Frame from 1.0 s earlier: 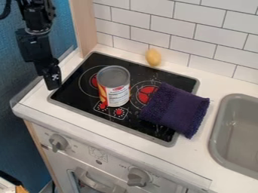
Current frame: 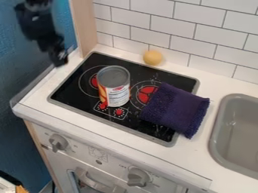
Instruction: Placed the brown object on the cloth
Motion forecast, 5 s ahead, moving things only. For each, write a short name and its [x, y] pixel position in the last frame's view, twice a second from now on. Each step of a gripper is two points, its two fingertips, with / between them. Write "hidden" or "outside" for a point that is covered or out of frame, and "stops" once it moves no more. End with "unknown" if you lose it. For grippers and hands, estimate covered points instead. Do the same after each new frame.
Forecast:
yellow-brown potato: [153, 58] [153, 58] [153, 58] [153, 58] [155, 57] [158, 58] [155, 55] [157, 53] [168, 71] [174, 94] [172, 103]
black robot gripper: [61, 65]/[55, 58] [100, 40]/[79, 32] [133, 46]/[118, 35] [148, 59]/[137, 46] [154, 67]/[144, 54] [154, 70]/[146, 59] [151, 65]/[144, 56] [152, 64]/[145, 54] [159, 84]/[153, 73] [162, 109]/[158, 96] [158, 119]/[154, 106]

